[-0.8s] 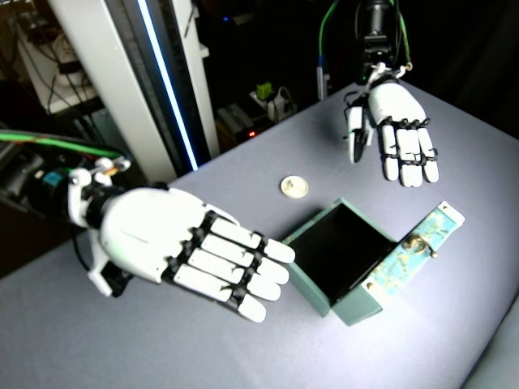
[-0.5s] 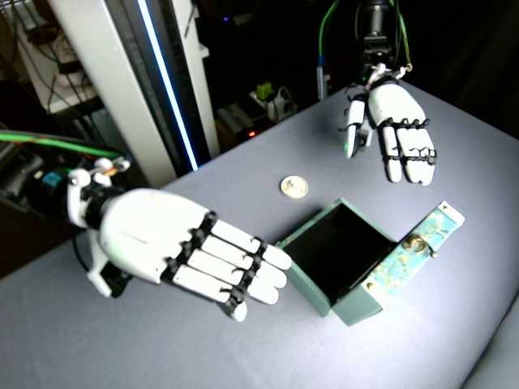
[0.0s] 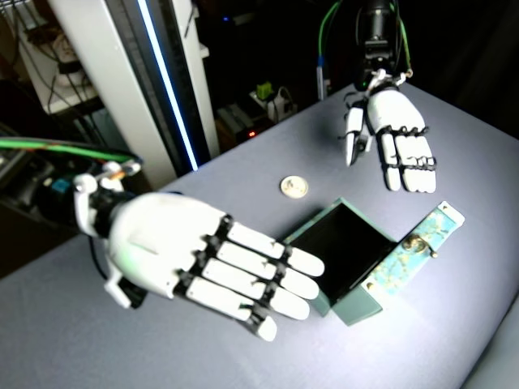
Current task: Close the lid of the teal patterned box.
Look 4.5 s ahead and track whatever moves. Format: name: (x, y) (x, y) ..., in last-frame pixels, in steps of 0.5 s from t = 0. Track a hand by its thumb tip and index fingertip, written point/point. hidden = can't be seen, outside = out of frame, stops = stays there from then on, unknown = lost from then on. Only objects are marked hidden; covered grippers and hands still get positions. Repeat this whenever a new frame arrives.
teal patterned box: (367, 259) (366, 257) (364, 255) (362, 254) (353, 246) (344, 238) stops
left robot hand: (264, 247)/(322, 269) (298, 244)/(349, 278) (333, 241)/(376, 286) (367, 237)/(403, 295) (346, 218)/(384, 263) (325, 199)/(366, 231) (294, 189)/(340, 236) (272, 185)/(309, 231) (234, 155)/(279, 177) (199, 126)/(256, 125)
right robot hand: (349, 164)/(394, 189) (345, 170)/(387, 199) (340, 177)/(380, 208) (335, 183)/(372, 218) (336, 178)/(374, 207) (337, 173)/(375, 197) (330, 166)/(367, 189) (334, 156)/(359, 182) (346, 132)/(385, 134) (357, 111)/(412, 88)

